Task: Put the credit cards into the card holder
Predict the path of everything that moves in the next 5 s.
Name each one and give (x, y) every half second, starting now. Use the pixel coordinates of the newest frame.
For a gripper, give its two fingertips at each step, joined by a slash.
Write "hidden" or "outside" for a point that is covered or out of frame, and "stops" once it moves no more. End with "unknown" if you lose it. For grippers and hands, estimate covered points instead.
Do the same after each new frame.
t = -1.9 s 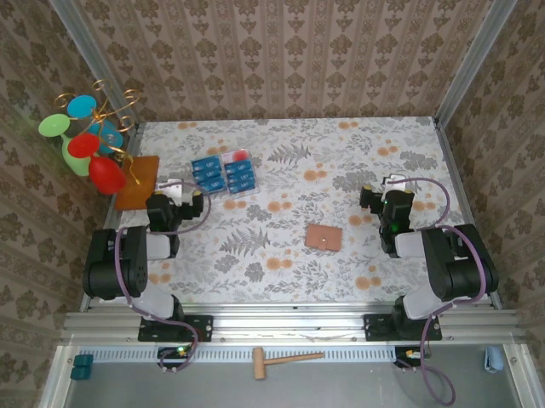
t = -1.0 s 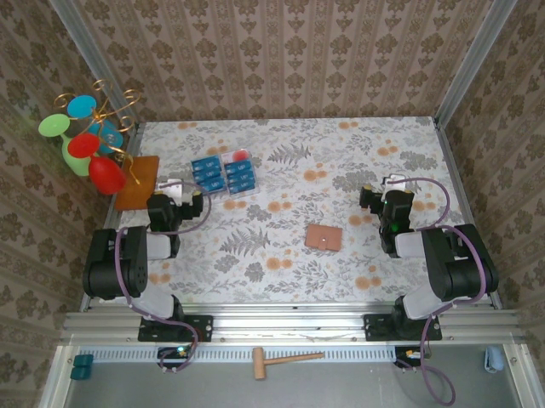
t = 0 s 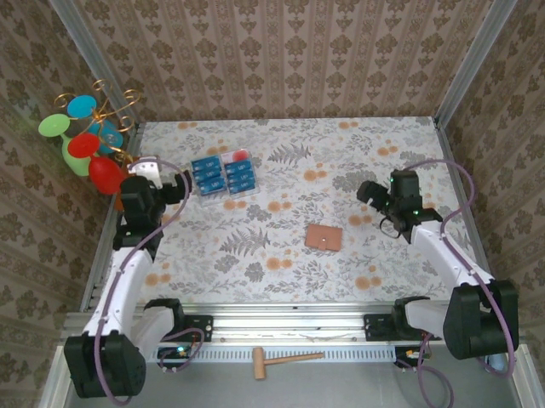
tan leather card holder: (324, 237) (324, 237) (319, 237) (292, 236) (292, 236) (292, 236) (292, 236) (292, 236) (291, 235) (289, 231) (288, 215)
robot's left gripper: (149, 176)/(182, 172) (198, 189)/(229, 191) (190, 191)/(222, 187) (209, 194)/(238, 192) (248, 208)/(274, 211) (262, 221)/(286, 224) (270, 226)/(289, 228) (278, 234)/(291, 234) (279, 238)/(291, 238) (274, 225)/(289, 226) (255, 204)/(275, 204)
robot's right gripper: (364, 189)/(388, 202) (332, 229)/(354, 240) (313, 223)/(335, 235) (279, 204)/(299, 212) (305, 230)/(325, 236) (305, 228)/(315, 231) (306, 232)/(315, 237) (303, 231)/(312, 237) (301, 228)/(302, 229) (298, 221)/(298, 221) (302, 197)/(302, 197)

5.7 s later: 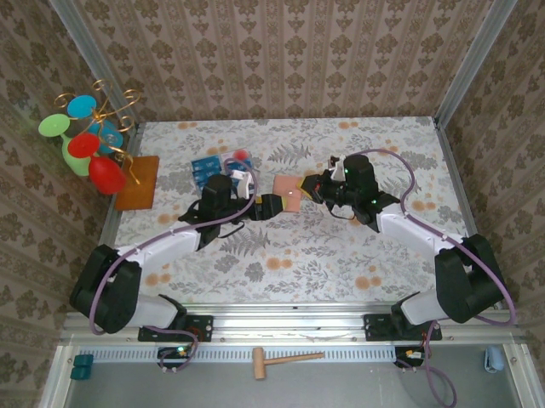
tan leather card holder: (287, 194) (287, 192) (283, 195) (282, 200) (282, 202) (280, 204) (280, 205) (281, 202) (282, 201) (282, 201) (292, 212)
robot's left gripper: (272, 201)/(285, 202) (277, 199)/(285, 199) (278, 201)/(280, 201) (275, 206)/(277, 206) (276, 207)/(278, 207) (274, 209)/(276, 209) (274, 211)/(275, 211) (275, 206)/(277, 207) (275, 206)/(277, 206) (275, 206)/(277, 206) (271, 210)/(284, 211)
robot's right gripper: (299, 185)/(299, 185) (298, 183)/(298, 183) (302, 182)/(310, 192) (297, 191)/(312, 197) (280, 196)/(296, 201) (281, 203)/(294, 206) (289, 207)/(289, 207) (300, 209)/(307, 211) (298, 206)/(304, 208) (299, 206)/(299, 206) (302, 201)/(302, 201)

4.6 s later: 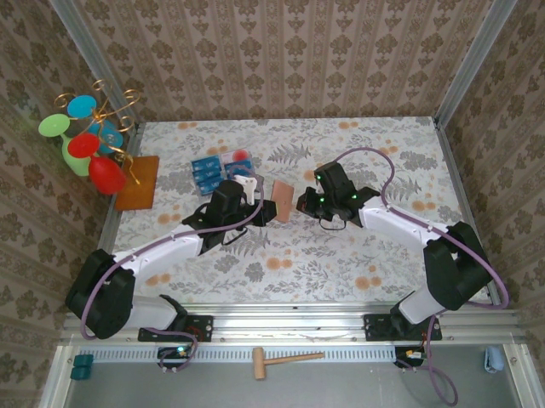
tan leather card holder: (282, 201) (295, 214) (289, 227) (291, 229) (295, 229) (298, 229) (300, 229) (299, 228) (297, 228) stops
robot's left gripper: (275, 206)/(277, 206) (272, 212)/(286, 212) (269, 211)/(283, 211) (262, 219)/(277, 219) (269, 221)/(285, 224) (271, 221)/(288, 226) (275, 223)/(286, 226) (282, 223)/(283, 223) (282, 223)/(283, 223) (280, 222)/(281, 222) (265, 220)/(280, 222)
robot's right gripper: (299, 206)/(299, 206) (301, 201)/(301, 201) (297, 210)/(297, 210) (303, 216)/(303, 216) (312, 216)/(312, 216) (332, 228)/(332, 228) (333, 233)/(335, 234) (331, 217)/(337, 221) (307, 215)/(312, 217) (307, 235)/(310, 236) (305, 231)/(307, 233)

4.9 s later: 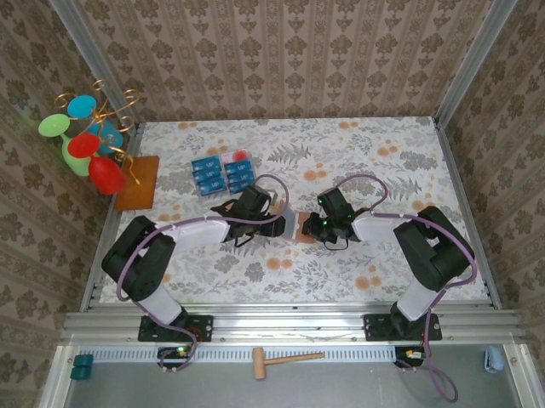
tan leather card holder: (294, 225) (295, 224) (294, 224) (294, 224) (295, 223) (296, 223) (299, 222) (303, 220) (312, 223) (315, 224) (304, 232)
robot's left gripper: (266, 222)/(281, 225) (265, 213)/(278, 213) (269, 211)/(278, 211) (270, 213)/(279, 213) (279, 209)/(280, 209) (286, 211)/(287, 211) (286, 214)/(286, 214) (289, 209)/(289, 209) (299, 210)/(300, 210) (298, 211)/(298, 211) (282, 222)/(282, 222)
robot's right gripper: (304, 232)/(307, 233) (305, 231)/(308, 232) (305, 231)/(308, 232) (305, 231)/(308, 232) (305, 232)/(307, 233) (302, 229)/(306, 231) (317, 222)/(328, 227) (322, 223)/(334, 228) (320, 227)/(328, 230) (332, 219)/(341, 222) (309, 222)/(317, 224)

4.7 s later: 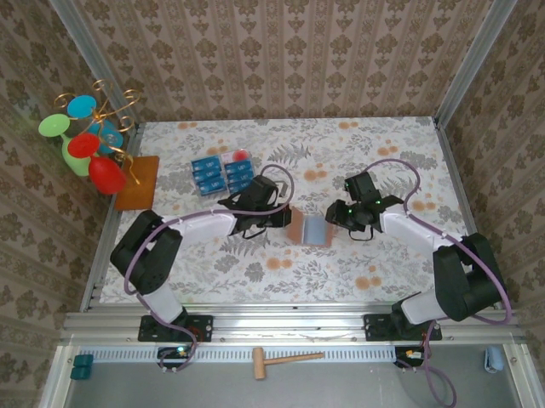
tan leather card holder: (309, 228) (300, 234) (295, 239) stops
robot's left gripper: (290, 217)/(290, 217) (275, 226)/(276, 226) (263, 230)/(273, 232) (262, 235)/(272, 238) (262, 235)/(272, 238) (262, 234)/(273, 237) (262, 228)/(279, 234) (259, 220)/(278, 226) (274, 229)/(288, 236) (271, 239)/(283, 244) (268, 238)/(284, 247)
robot's right gripper: (329, 217)/(338, 220) (302, 229)/(310, 231) (302, 230)/(310, 232) (302, 229)/(310, 231) (302, 227)/(311, 229) (300, 229)/(309, 231) (296, 227)/(304, 230) (295, 227)/(304, 230) (295, 227)/(304, 230) stops

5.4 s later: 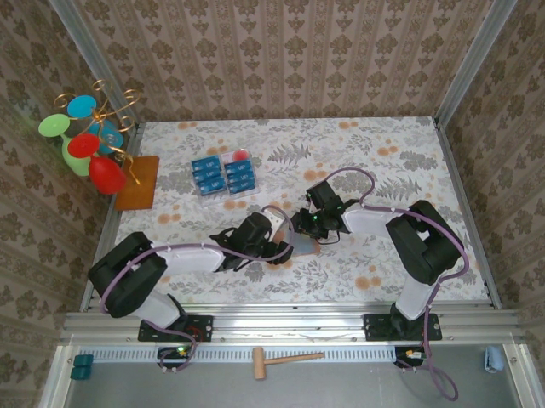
robot's right gripper: (292, 229)/(300, 232) (292, 229)/(300, 232) (291, 225)/(303, 230) (295, 219)/(307, 224) (298, 225)/(309, 230) (294, 227)/(305, 231) (291, 227)/(303, 232) (293, 221)/(305, 226) (299, 220)/(311, 226) (296, 223)/(307, 229) (291, 224)/(302, 229)

